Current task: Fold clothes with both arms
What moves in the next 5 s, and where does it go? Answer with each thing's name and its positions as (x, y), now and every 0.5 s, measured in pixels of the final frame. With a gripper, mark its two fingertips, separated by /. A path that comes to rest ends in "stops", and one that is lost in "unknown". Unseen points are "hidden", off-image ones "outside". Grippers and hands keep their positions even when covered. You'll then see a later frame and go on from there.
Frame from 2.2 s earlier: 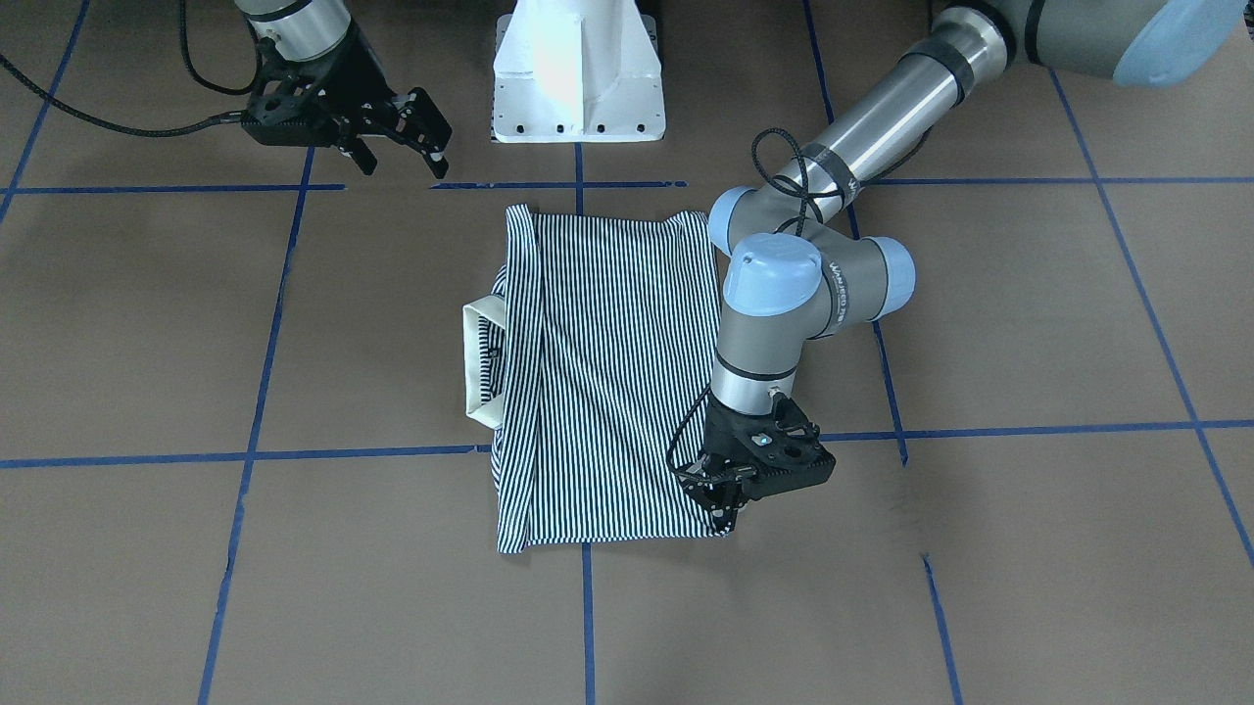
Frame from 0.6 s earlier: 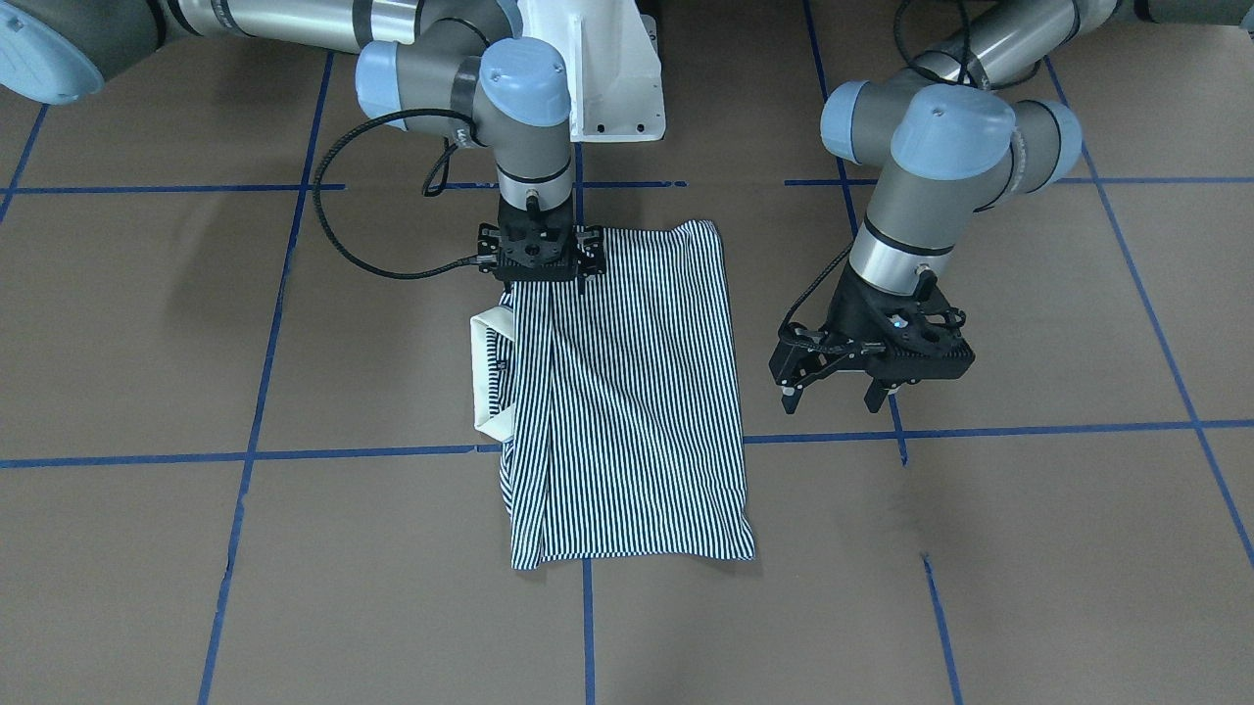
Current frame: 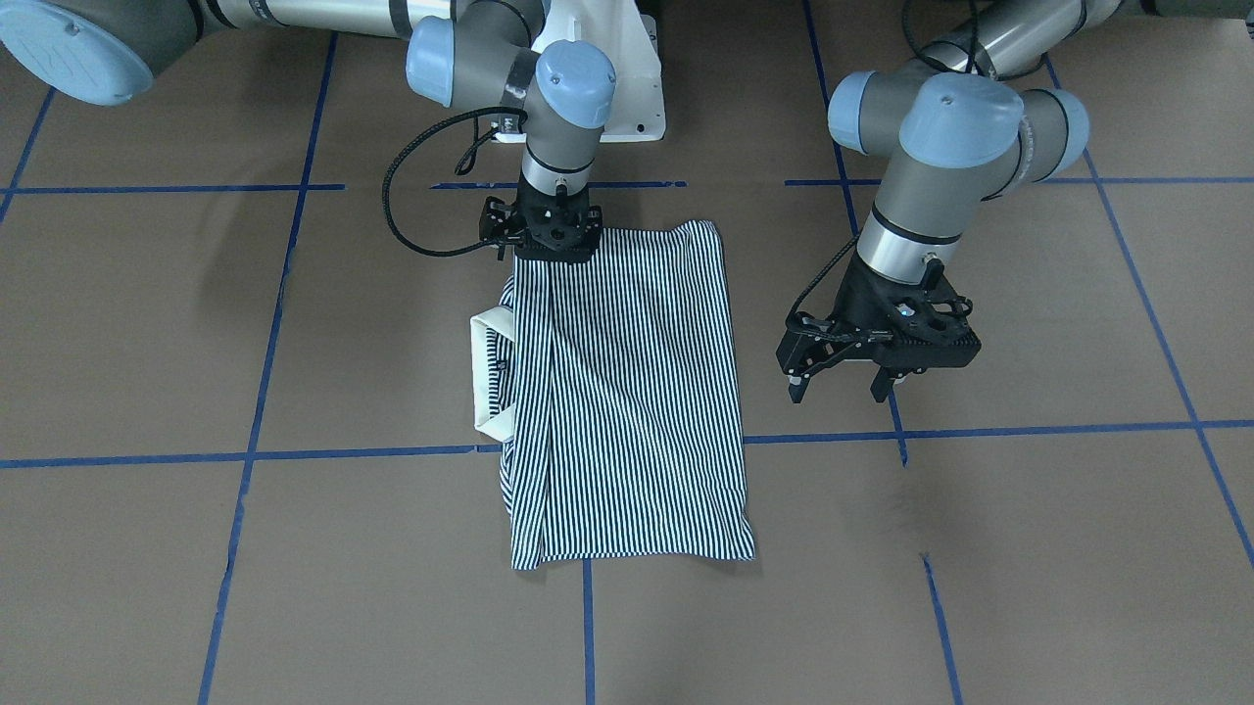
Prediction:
robot's left gripper: (872, 399)/(796, 398) (871, 399)/(795, 399) (868, 399)/(792, 399) (866, 399)/(790, 398) (857, 397)/(782, 396) (846, 392)/(772, 392) stops
robot's right gripper: (568, 264)/(504, 261) (553, 260)/(491, 256) (543, 260)/(481, 257) (524, 261)/(462, 257) (495, 262)/(431, 256) (498, 267)/(433, 263) (528, 290)/(463, 294) (530, 299)/(466, 305) (527, 301)/(463, 307) (481, 313)/(414, 318) (399, 306)/(323, 314)

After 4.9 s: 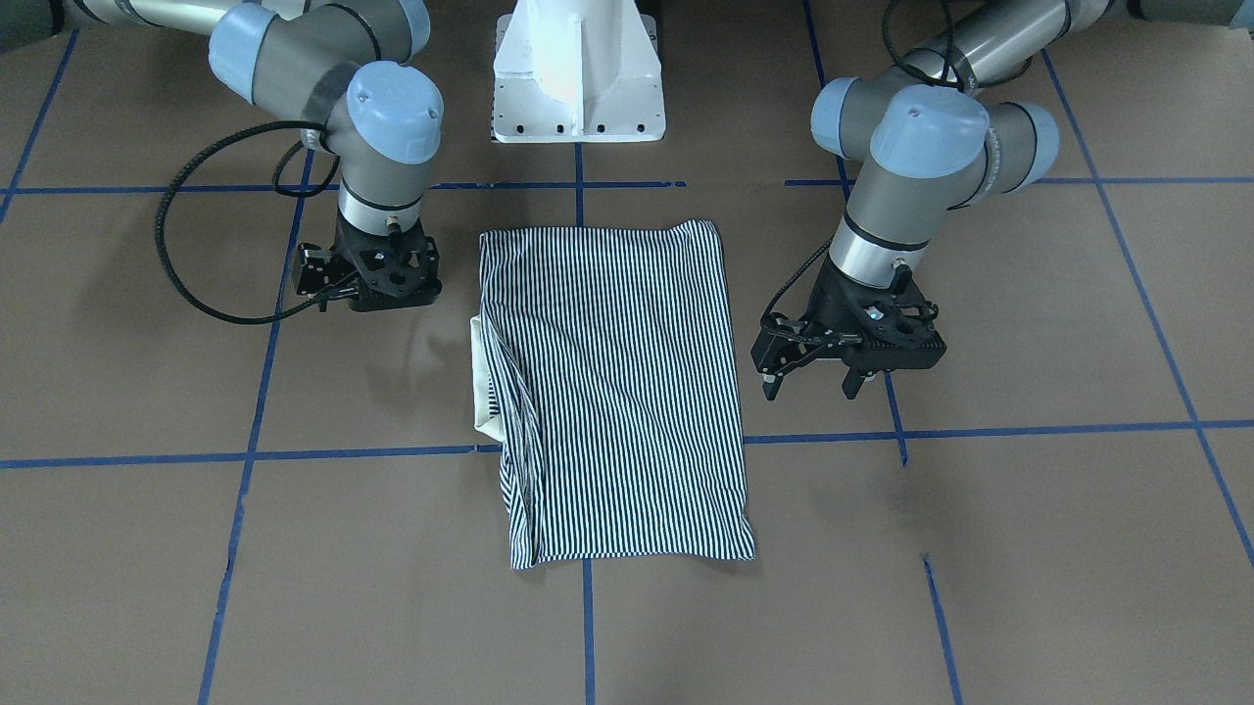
robot's left gripper: (843, 396)/(769, 395) (846, 395)/(773, 394) (851, 396)/(777, 396) (853, 397)/(779, 397) (853, 397)/(779, 397) (853, 398)/(779, 398) (851, 398)/(778, 398) (850, 397)/(776, 397) (848, 395)/(774, 395) (801, 334)/(738, 345) (724, 210)/(676, 238)
robot's right gripper: (398, 304)/(323, 311) (492, 367)/(417, 380) (549, 421)/(479, 438) (536, 430)/(467, 446) (536, 430)/(467, 446) (544, 427)/(475, 444) (538, 427)/(470, 443) (472, 462)/(398, 479) (369, 512)/(279, 536) (406, 448)/(318, 469) (426, 357)/(344, 370)

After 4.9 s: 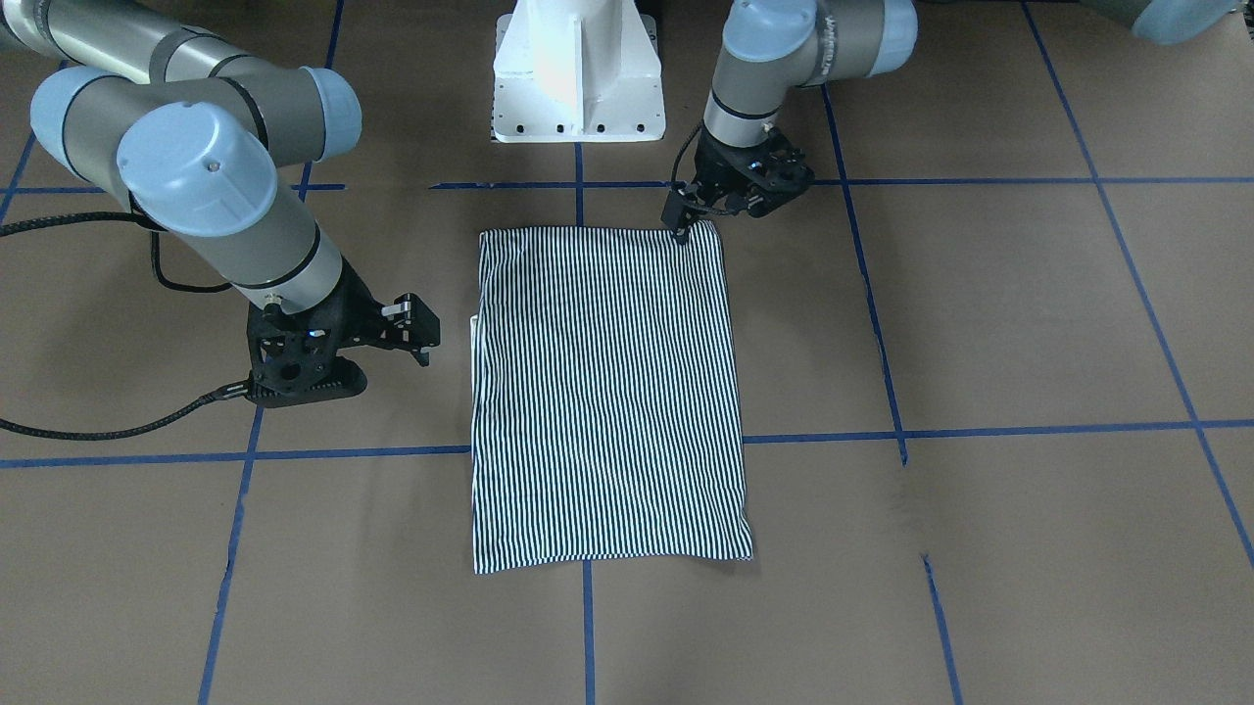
robot's left gripper: (731, 221)/(682, 247) (715, 211)/(672, 242) (720, 221)/(678, 253) (717, 227)/(682, 254) (702, 239)/(695, 245) (691, 225)/(690, 226) stops
robot's right gripper: (422, 366)/(339, 379) (437, 342)/(355, 352) (440, 340)/(358, 351) (441, 340)/(359, 350) (443, 339)/(361, 349) (466, 328)/(387, 330) (533, 293)/(473, 267) (567, 267)/(521, 232) (570, 267)/(529, 231) (561, 269)/(521, 232) (558, 271)/(521, 236)

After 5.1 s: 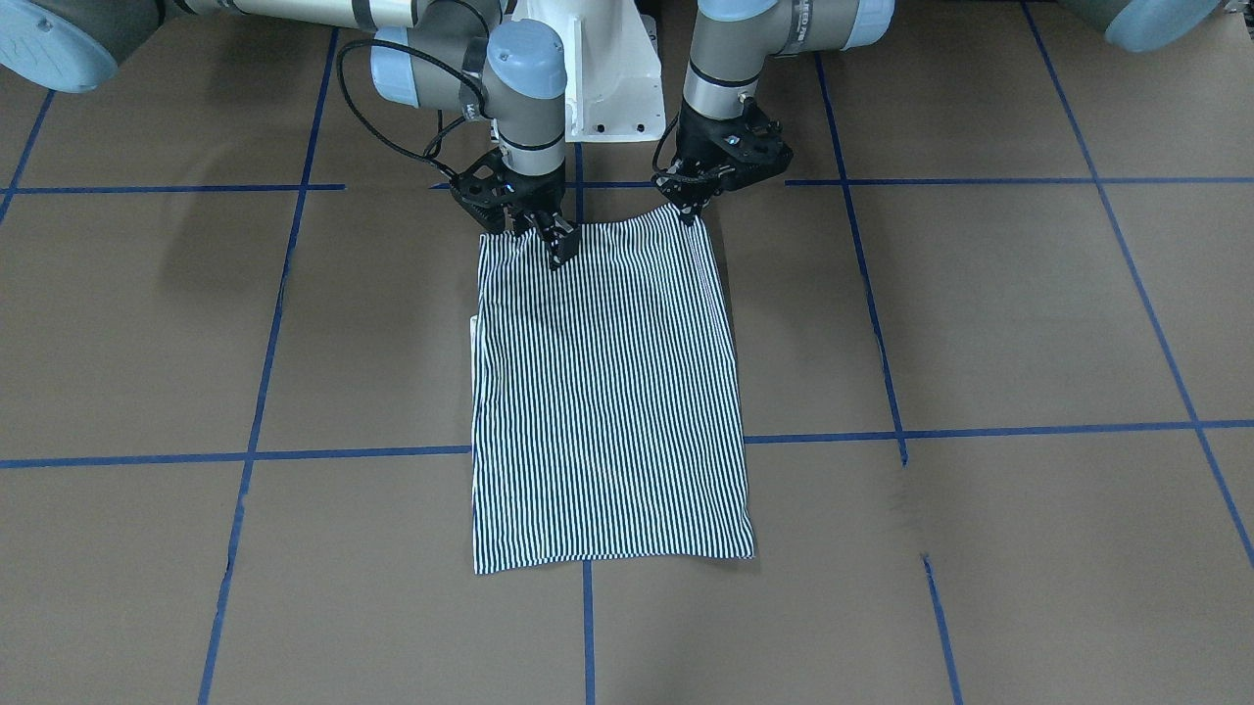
striped shirt with white collar: (607, 396) (608, 395) (609, 394) (608, 378) (604, 344) (602, 320) (602, 333) (603, 348) (607, 368) (611, 388) (611, 388)
robot's left gripper: (687, 222)/(686, 223) (686, 222)/(685, 223) (686, 222)/(684, 222) (679, 212)/(678, 213) (663, 172)/(661, 172) (670, 159)/(668, 159) (680, 199)/(679, 199) (684, 238)/(683, 238) (715, 327)/(714, 327) (800, 433)/(764, 450) (846, 437)/(787, 464)
robot's right gripper: (557, 271)/(522, 238) (545, 264)/(530, 248) (542, 258)/(540, 255) (540, 246)/(538, 244) (536, 199)/(533, 197) (537, 193)/(534, 191) (533, 238)/(530, 236) (553, 290)/(550, 288) (570, 376)/(566, 374) (566, 497)/(526, 476) (582, 506)/(511, 482)

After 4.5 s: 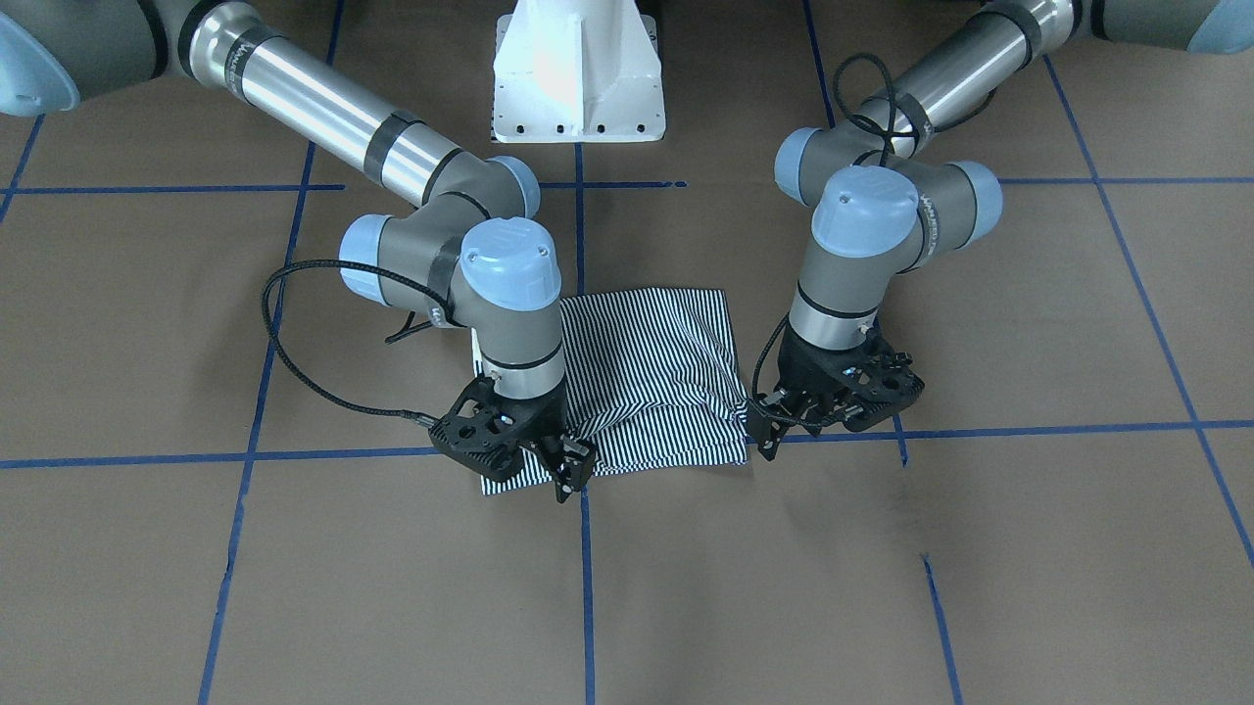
robot's left gripper: (800, 433)/(764, 450) (846, 437)/(787, 464) (930, 431)/(865, 452) (961, 429)/(893, 449) (958, 425)/(890, 445) (955, 425)/(887, 444) (985, 417)/(911, 429) (1231, 409)/(1134, 405) outside outside outside
robot's right gripper: (566, 497)/(526, 477) (583, 506)/(511, 482) (609, 448)/(530, 447) (598, 427)/(528, 441) (555, 441)/(488, 459) (455, 509)/(378, 534) (292, 520)/(192, 550) outside outside outside outside

